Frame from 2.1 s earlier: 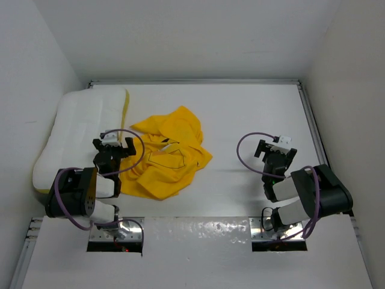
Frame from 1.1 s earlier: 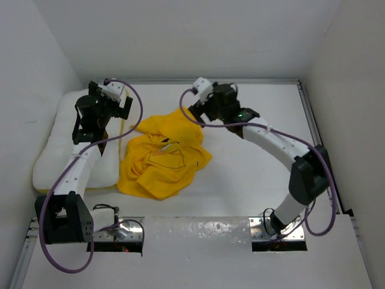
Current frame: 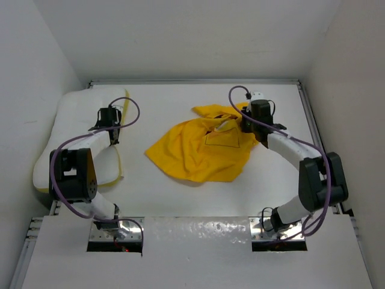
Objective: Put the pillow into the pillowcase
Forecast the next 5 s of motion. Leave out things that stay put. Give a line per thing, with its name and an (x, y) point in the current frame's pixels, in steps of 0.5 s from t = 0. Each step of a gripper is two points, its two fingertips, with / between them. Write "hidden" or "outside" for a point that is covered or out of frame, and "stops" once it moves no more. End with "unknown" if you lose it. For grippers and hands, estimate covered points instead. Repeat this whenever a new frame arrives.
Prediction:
white pillow: (81, 138) (99, 143) (120, 148) (137, 153) (137, 153) (137, 153) (137, 153) (137, 153) (135, 149) stops
yellow pillowcase: (208, 145) (217, 148) (225, 150) (232, 152) (229, 150) (226, 149) (224, 147) (222, 144) (192, 112) (186, 130) (194, 145)
robot's left gripper: (107, 140)/(111, 140) (132, 138)/(133, 140) (131, 148)/(134, 170) (130, 111)/(146, 126) (124, 96)/(142, 104) (124, 96)/(142, 104) (125, 102)/(142, 110) (123, 103)/(141, 112) (113, 104)/(134, 109) (109, 101)/(131, 105) (140, 104)/(149, 121)
robot's right gripper: (240, 124)/(243, 124) (252, 124)/(253, 124) (237, 112)/(249, 112) (243, 102)/(244, 102) (260, 22)/(260, 22) (264, 112)/(280, 112) (209, 143)/(224, 131) (203, 148)/(204, 148) (191, 81)/(191, 81) (215, 68)/(234, 66) (217, 131)/(229, 124)

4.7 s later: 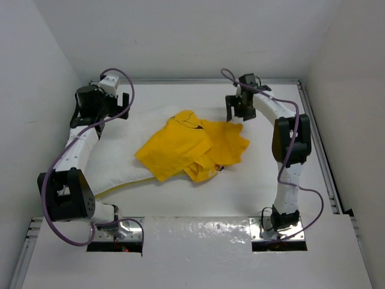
yellow pillowcase: (194, 144) (194, 145) (195, 144) (177, 119) (175, 120) (181, 115) (221, 136) (245, 149) (245, 149) (246, 149) (247, 146)
robot's left gripper: (110, 100)/(131, 107) (162, 130)/(161, 153) (157, 146)/(157, 148) (136, 74)/(137, 75) (138, 83)/(140, 84) (129, 73)/(131, 74) (176, 103)/(181, 111) (178, 96)/(187, 102) (218, 136)/(220, 151) (209, 159)/(210, 160) (197, 117)/(198, 118)
robot's right gripper: (228, 120)/(242, 119) (216, 139)/(232, 128) (228, 156)/(229, 155) (208, 145)/(219, 133) (187, 139)/(189, 137) (207, 114)/(207, 113) (253, 90)/(255, 89) (249, 89)/(250, 89) (237, 141)/(250, 140) (242, 145)/(243, 145) (272, 151)/(272, 151)

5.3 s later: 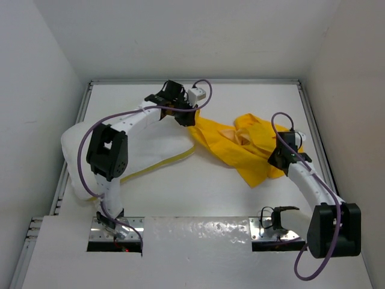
white pillow: (127, 147) (127, 147) (127, 147) (127, 147) (127, 147) (127, 147) (125, 147) (120, 146) (119, 146) (117, 146) (116, 146)
yellow pillowcase: (248, 145) (245, 147) (244, 148) (246, 144) (253, 135) (253, 137) (252, 137) (251, 138) (250, 134) (254, 124) (253, 128)
robot's left gripper: (194, 124)/(195, 124) (190, 132)/(191, 133) (187, 132)/(187, 133) (187, 128)/(187, 129) (183, 121)/(186, 124) (189, 117)/(198, 132) (215, 141)/(217, 146) (199, 144)/(202, 147) (197, 146)/(198, 146) (193, 143)/(194, 144) (201, 106)/(211, 120)
robot's right gripper: (273, 160)/(276, 162) (244, 120)/(264, 118) (231, 140)/(244, 134) (253, 114)/(254, 114) (263, 120)/(263, 120) (271, 134)/(272, 134) (241, 120)/(256, 115) (228, 134)/(238, 128) (234, 121)/(235, 121) (251, 90)/(252, 90) (230, 109)/(231, 109)

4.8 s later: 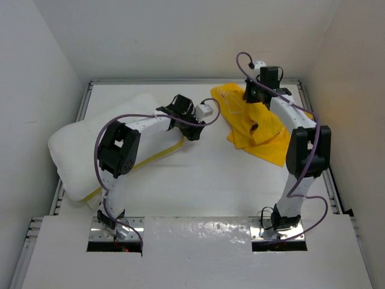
yellow pillowcase: (262, 125) (238, 132) (236, 133) (235, 135) (234, 137) (233, 136) (234, 135) (234, 132) (233, 131) stops
robot's left gripper: (194, 132)/(199, 139) (205, 109)/(215, 124) (203, 122)/(204, 123) (188, 127)/(191, 133) (186, 123)/(192, 134) (192, 124)/(193, 126) (193, 128)/(193, 129) (186, 122)/(191, 136) (139, 90)/(155, 102) (137, 111)/(139, 112) (142, 111)/(143, 112)
robot's right gripper: (243, 98)/(244, 98) (219, 107)/(219, 107) (229, 107)/(229, 107) (247, 100)/(248, 100) (216, 113)/(228, 105) (221, 115)/(221, 115) (232, 96)/(232, 96) (243, 84)/(243, 84) (239, 86)/(240, 86) (236, 85)/(236, 85) (236, 82)/(237, 82)

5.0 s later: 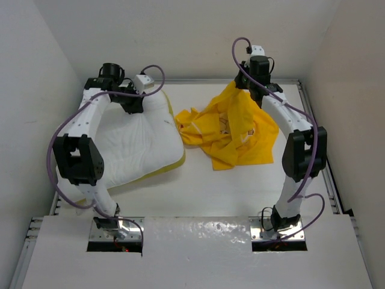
white pillow: (123, 145) (152, 150) (164, 142) (166, 137) (164, 137) (164, 137) (164, 137) (164, 135) (164, 133) (164, 132) (169, 122)
yellow pillowcase: (233, 128) (237, 123) (240, 123) (239, 119) (238, 120) (238, 120) (238, 120) (238, 120) (238, 119) (239, 119) (247, 118)
robot's left gripper: (144, 110)/(145, 111) (191, 127)/(191, 128) (193, 114)/(194, 115) (182, 94)/(195, 102) (182, 85)/(182, 87) (183, 143)/(183, 159) (185, 150)/(185, 151) (184, 143)/(185, 145) (183, 141)/(183, 142) (183, 141)/(183, 142) (183, 136)/(184, 138)
robot's right gripper: (237, 79)/(237, 79) (224, 84)/(224, 84) (218, 96)/(219, 96) (206, 120)/(222, 114) (236, 125)/(239, 124) (228, 132)/(232, 131) (227, 139)/(232, 138) (233, 137)/(234, 137) (227, 142)/(238, 140) (232, 142)/(233, 142) (232, 135)/(232, 134)

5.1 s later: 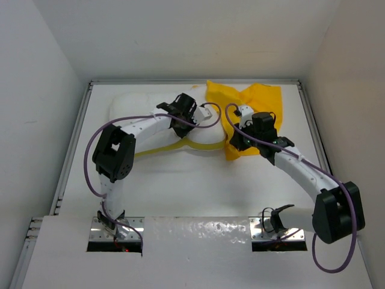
white pillow: (170, 120) (179, 114) (179, 115) (180, 117) (180, 117) (182, 123) (183, 131) (185, 137) (190, 152) (219, 162) (220, 163)
yellow pillowcase: (248, 117) (256, 118) (256, 119) (257, 120) (257, 120) (257, 120) (254, 121) (251, 117) (248, 108) (212, 104) (209, 105)
robot's left gripper: (184, 134)/(185, 135) (192, 126)/(193, 127) (193, 128)/(194, 129) (193, 129)/(194, 130) (191, 128)/(192, 129) (202, 126)/(203, 127) (201, 112)/(210, 125) (146, 98)/(161, 102) (163, 127)/(171, 132) (170, 134)/(176, 142) (156, 111)/(166, 119)
robot's right gripper: (230, 141)/(230, 141) (225, 147)/(228, 145) (225, 125)/(231, 124) (229, 122)/(232, 122) (229, 119)/(230, 119) (211, 121)/(213, 121) (226, 111)/(241, 114) (224, 98)/(238, 102) (202, 102)/(209, 103) (180, 109)/(190, 108) (192, 93)/(207, 90)

